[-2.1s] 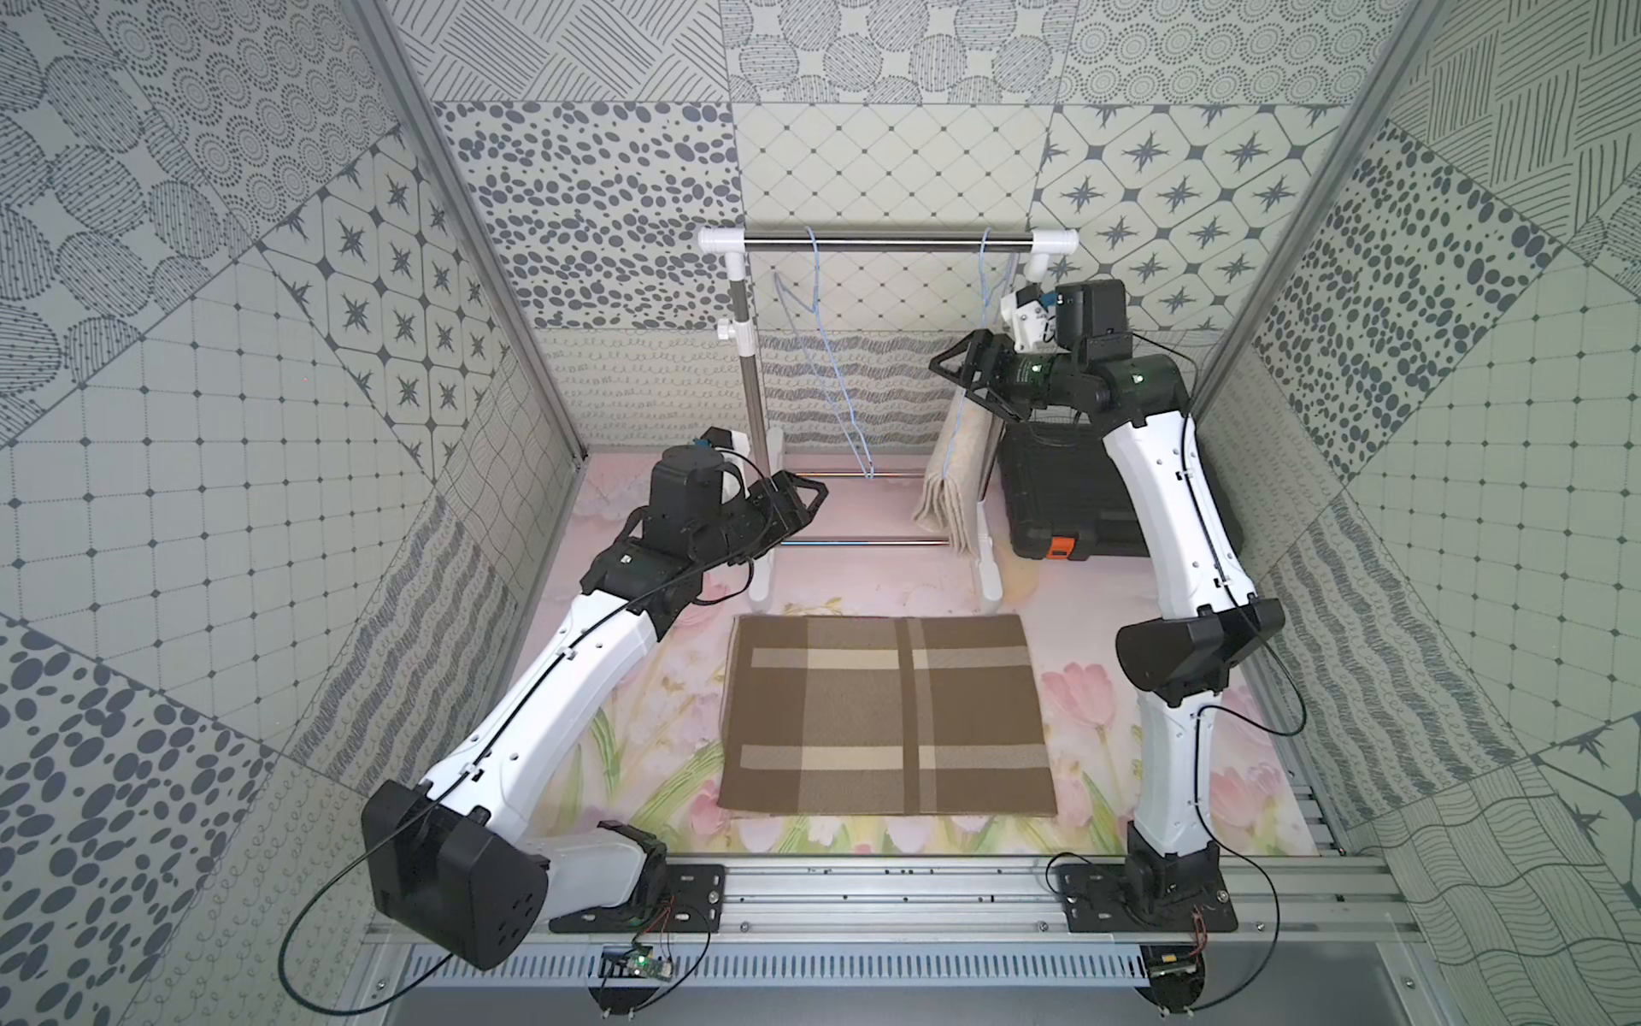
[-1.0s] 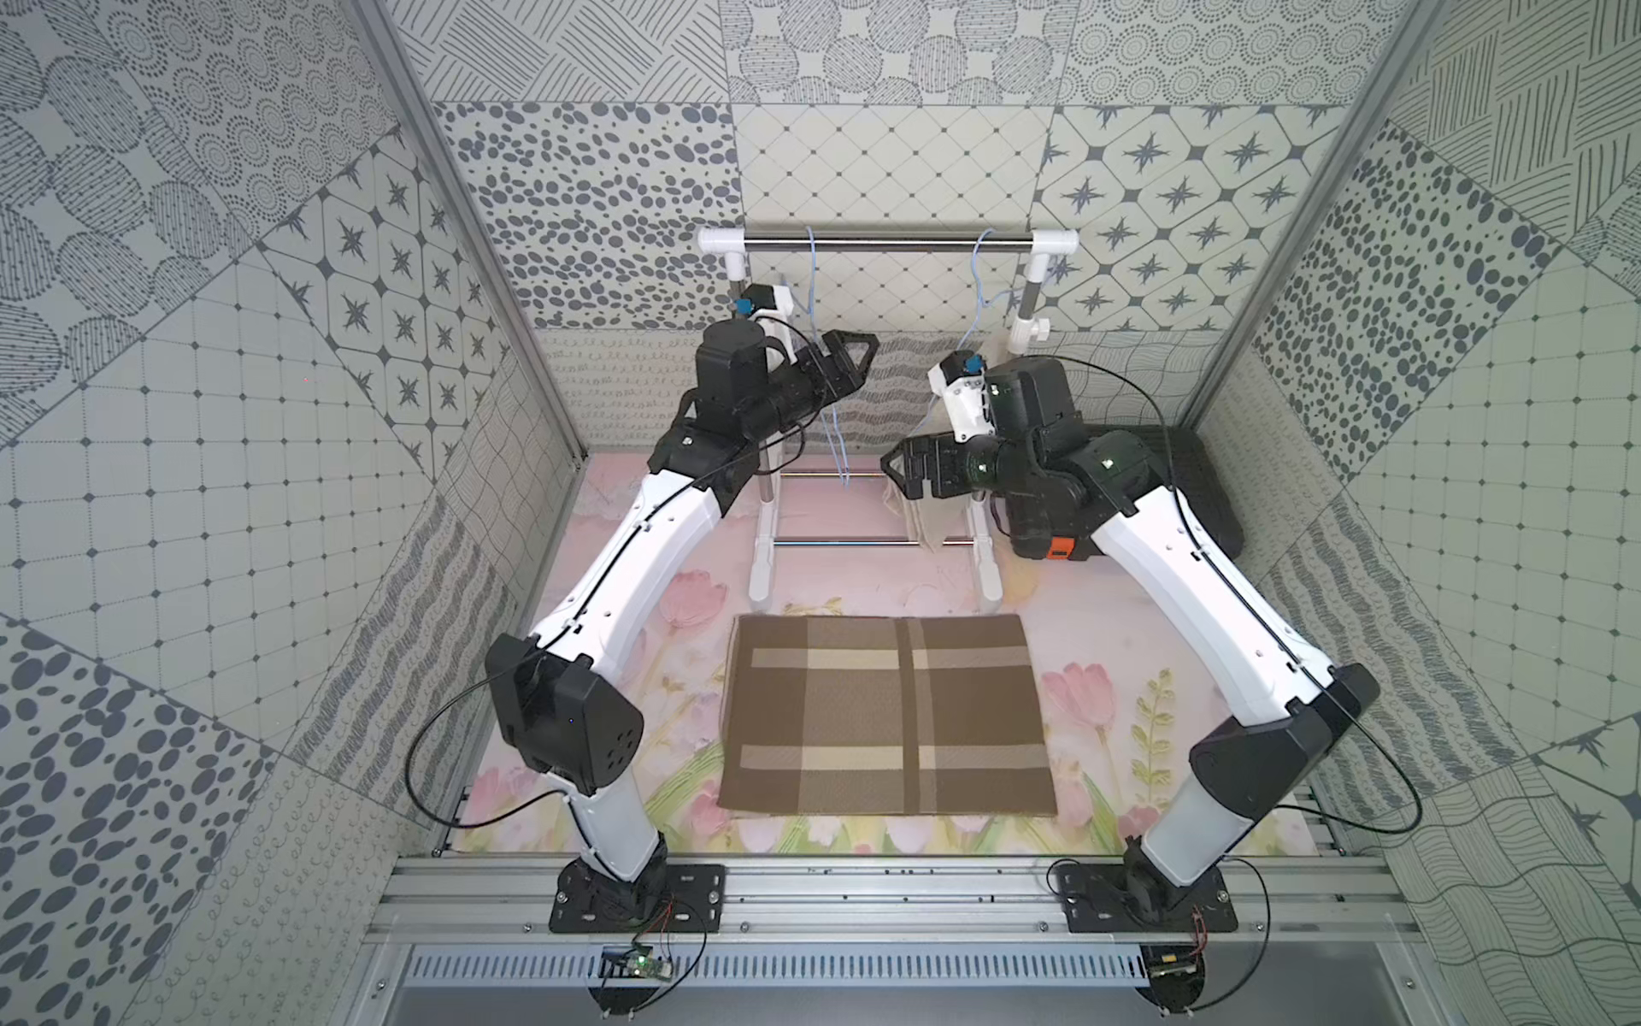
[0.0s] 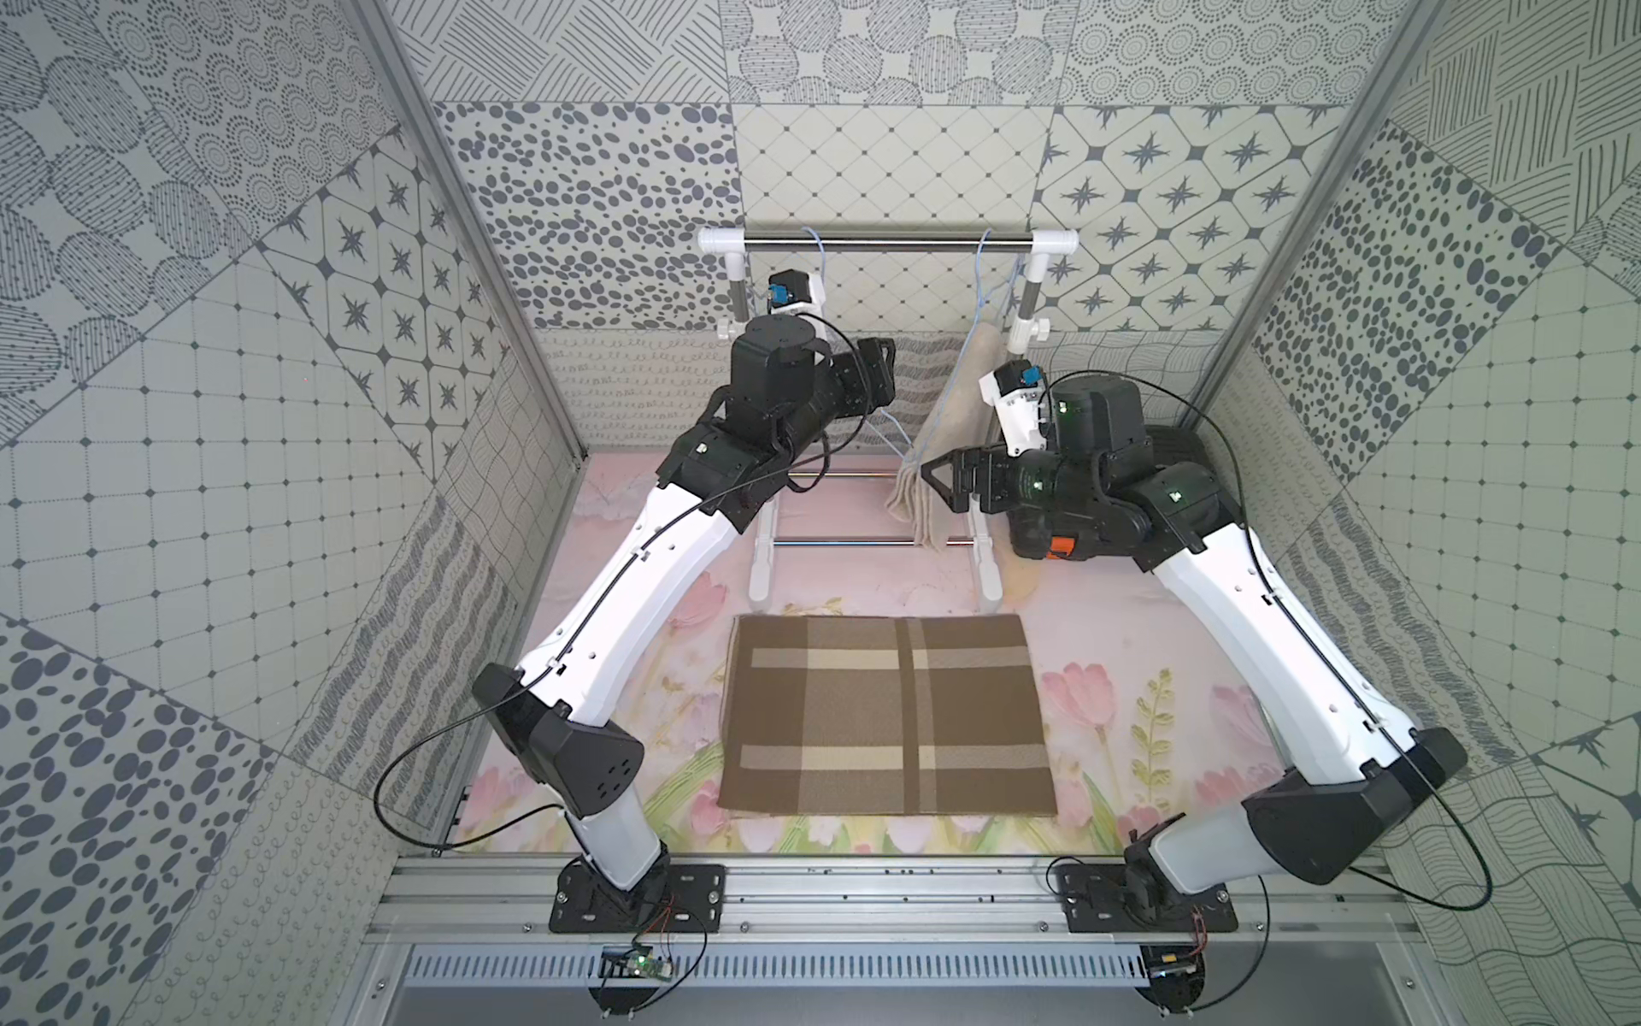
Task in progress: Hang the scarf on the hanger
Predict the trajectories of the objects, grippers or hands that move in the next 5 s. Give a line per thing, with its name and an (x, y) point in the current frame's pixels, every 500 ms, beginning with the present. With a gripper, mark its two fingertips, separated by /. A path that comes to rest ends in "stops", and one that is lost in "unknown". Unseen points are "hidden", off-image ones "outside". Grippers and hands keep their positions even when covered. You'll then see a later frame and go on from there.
light blue wire hanger: (836, 351) (844, 349) (844, 349) (841, 349) (832, 354) (827, 359) (827, 356) (822, 350) (818, 343) (819, 389) (829, 515)
robot's left gripper: (836, 356)/(893, 345) (860, 361)/(905, 353) (866, 379)/(867, 379) (840, 361)/(841, 361) (811, 386)/(812, 386) (813, 346)/(869, 341) (845, 358)/(905, 345) (827, 378)/(891, 365) (846, 369)/(848, 369) (825, 358)/(828, 357) (818, 431)/(820, 431)
robot's right gripper: (924, 470)/(979, 461) (942, 469)/(995, 463) (945, 463)/(990, 459) (943, 470)/(985, 469) (950, 480)/(990, 478) (947, 498)/(996, 497) (955, 494)/(1005, 491) (952, 495)/(1000, 493) (961, 487)/(1008, 487) (955, 485)/(998, 487) (961, 517)/(1003, 520)

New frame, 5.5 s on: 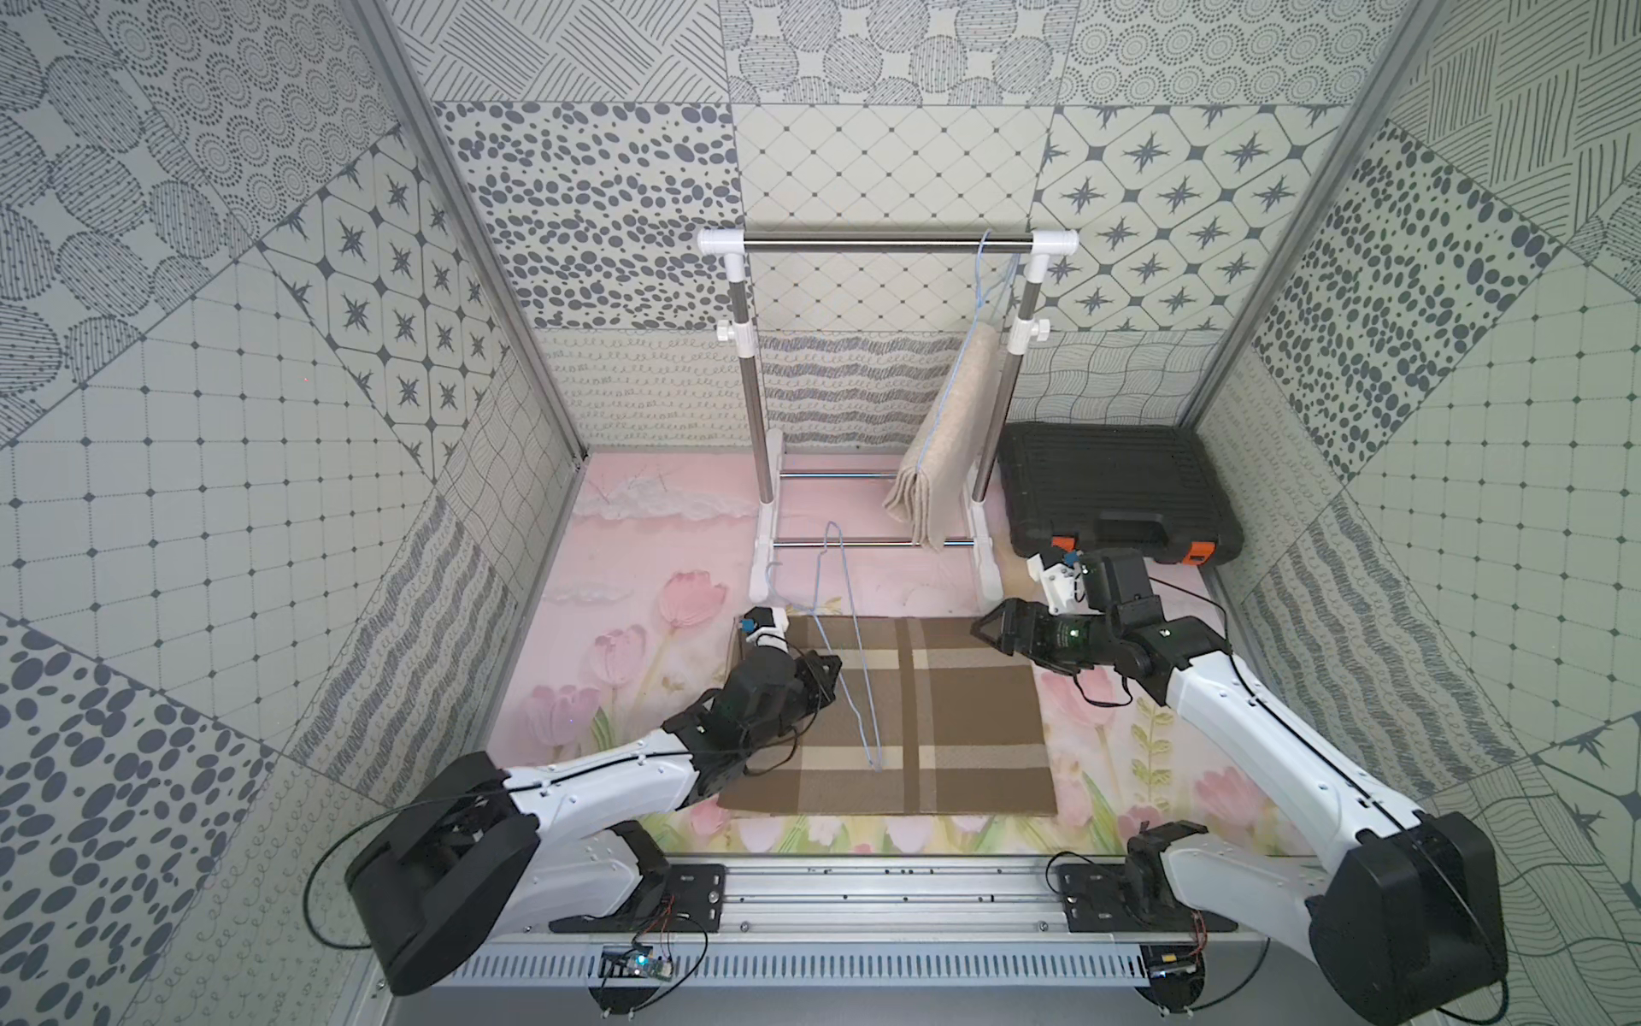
brown plaid scarf: (887, 713) (887, 713) (884, 713) (866, 711) (850, 711) (836, 712) (821, 713) stops
light blue wire hanger: (838, 641) (844, 663) (848, 683) (843, 697) (842, 703) (842, 703) (843, 703) (847, 700) (853, 696) (863, 696) (874, 697)
robot's left gripper: (838, 661)/(839, 660) (848, 725)/(849, 724) (845, 714)/(846, 713) (828, 735)/(829, 734) (824, 736)/(825, 735) (836, 716)/(838, 715) (847, 713)/(848, 712) (848, 712)/(850, 711) (859, 706)/(861, 705) (816, 687)/(855, 669) (822, 704)/(865, 683)
robot's right gripper: (974, 628)/(1012, 644) (992, 678)/(1040, 700) (996, 691)/(1046, 712) (994, 697)/(997, 698) (839, 643)/(841, 643) (828, 691)/(830, 692) (849, 637)/(877, 639) (824, 675)/(856, 665) (833, 674)/(834, 674) (872, 673)/(874, 673) (879, 673)/(881, 673)

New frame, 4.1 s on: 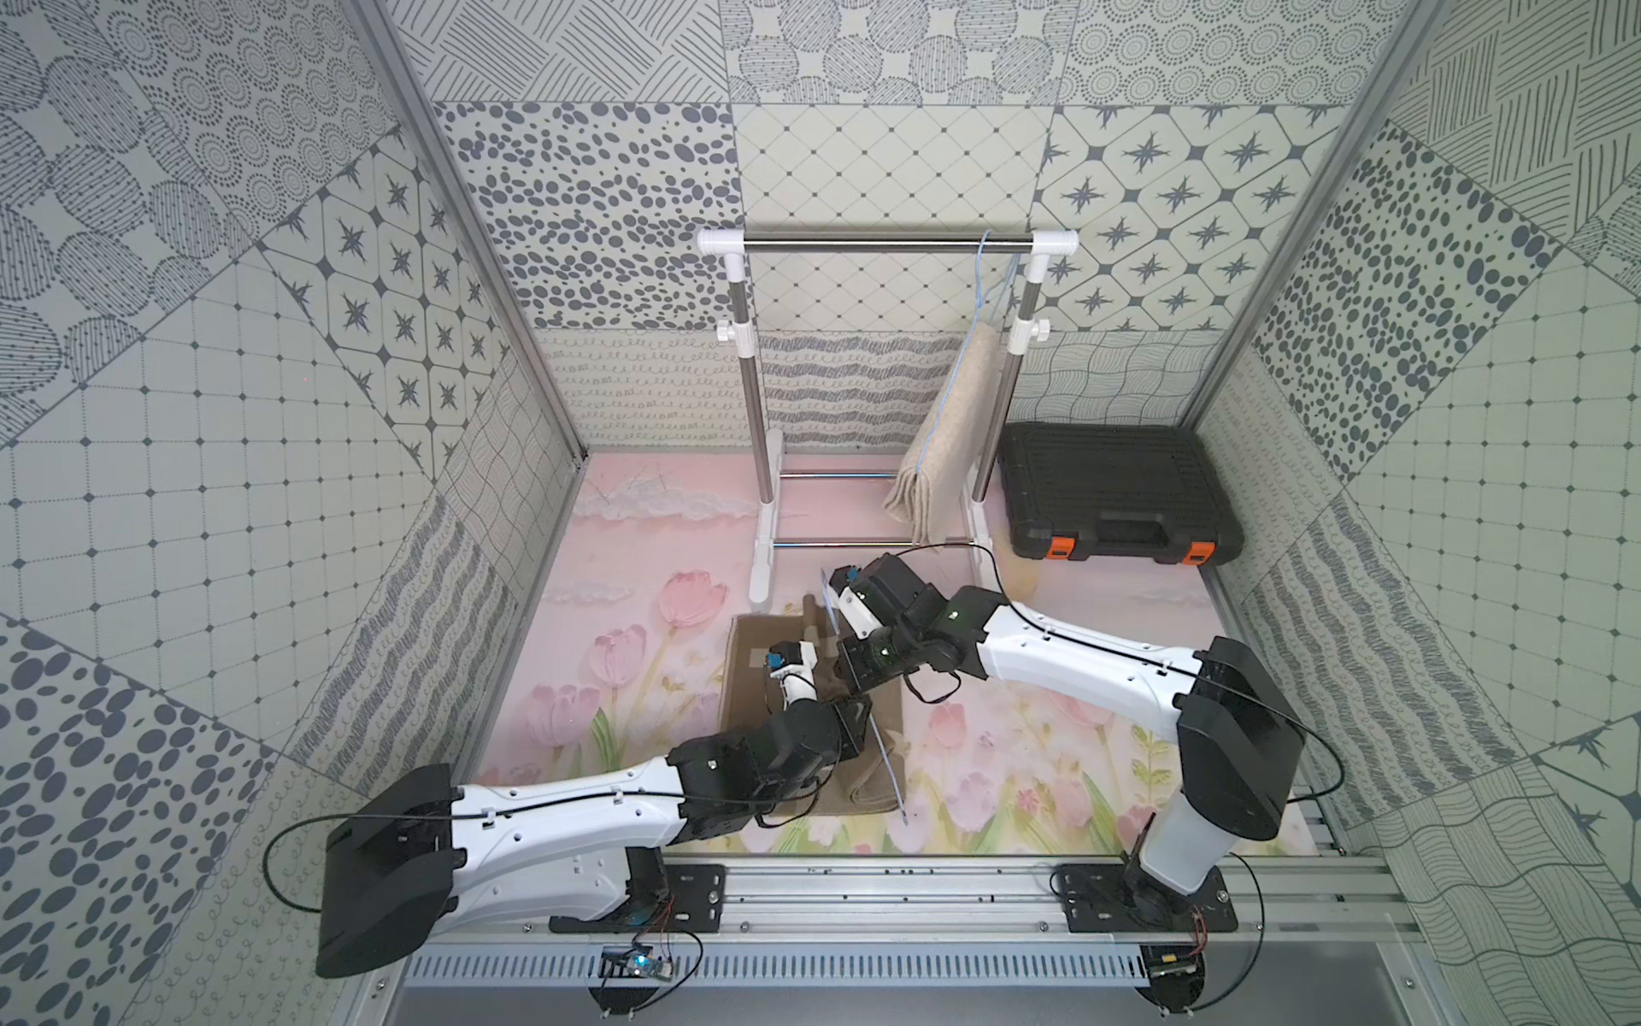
brown plaid scarf: (813, 713) (817, 713) (822, 713) (825, 712) (823, 708) (821, 704) (832, 701) (831, 684) (835, 643) (852, 588) (868, 534)
light blue wire hanger: (854, 695) (865, 696) (876, 697) (885, 699) (885, 704) (885, 709) (892, 701) (884, 668) (870, 604) (865, 525) (860, 447)
robot's left gripper: (856, 703)/(869, 699) (810, 687)/(851, 667) (829, 706)/(863, 690) (820, 704)/(822, 703) (777, 719)/(780, 718) (767, 693)/(769, 692) (716, 694)/(775, 669) (790, 718)/(827, 701) (796, 647)/(834, 627) (786, 565)/(832, 548) (853, 520)/(902, 518)
robot's right gripper: (836, 670)/(839, 669) (874, 670)/(876, 670) (880, 673)/(882, 672) (886, 672)/(888, 671) (894, 678)/(896, 677) (902, 681)/(904, 681) (905, 677)/(907, 677) (888, 650)/(890, 650) (855, 570)/(858, 569) (820, 446)/(823, 445) (828, 434)/(830, 434)

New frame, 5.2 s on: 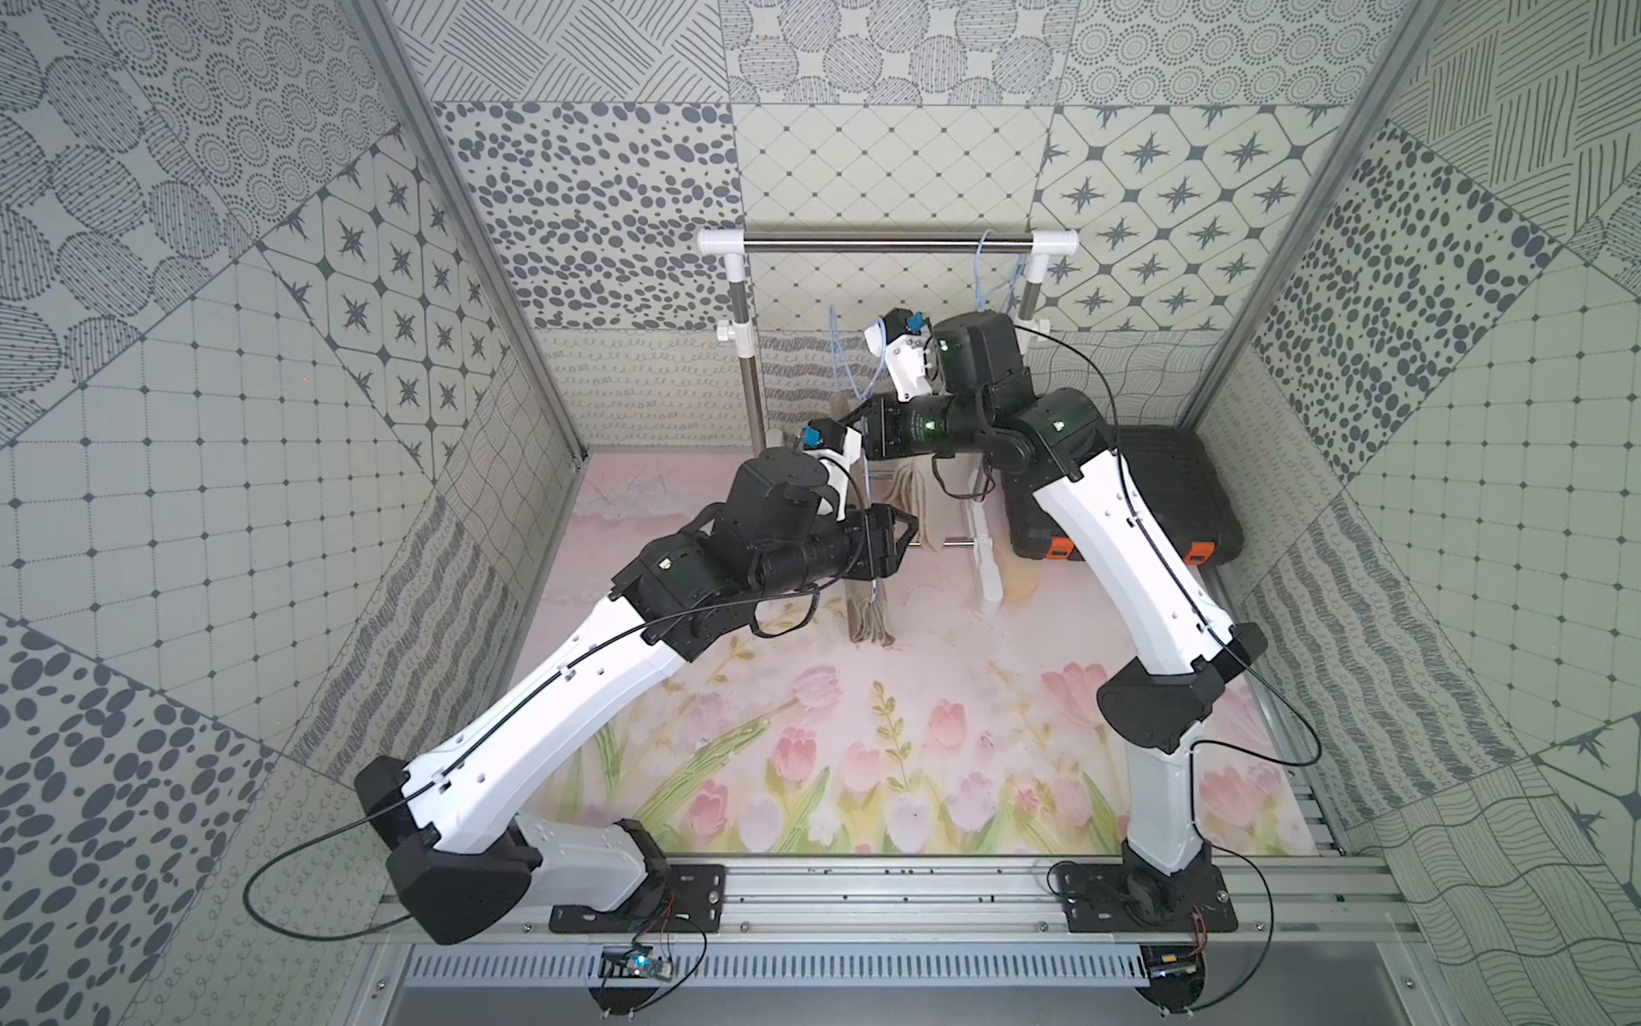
brown plaid scarf: (867, 523) (867, 523) (851, 505) (853, 478) (847, 458) (831, 448) stops
light blue wire hanger: (859, 428) (867, 423) (874, 403) (873, 363) (865, 340) (847, 343) stops
robot's left gripper: (870, 522)/(915, 523) (861, 510)/(912, 516) (878, 492)/(881, 493) (869, 447)/(871, 448) (845, 407)/(848, 408) (826, 407)/(829, 408) (785, 417)/(853, 426) (702, 500)/(778, 504) (682, 645)/(749, 645) (670, 630)/(735, 630) (673, 627)/(734, 627)
robot's right gripper: (838, 426)/(840, 425) (844, 422)/(846, 422) (844, 409)/(850, 409) (858, 396)/(901, 395) (900, 376)/(940, 373) (933, 385)/(974, 389) (944, 390)/(988, 398) (1044, 515)/(1110, 520) (1129, 627)/(1196, 654) (1065, 592)/(1124, 602) (1052, 573)/(1111, 577)

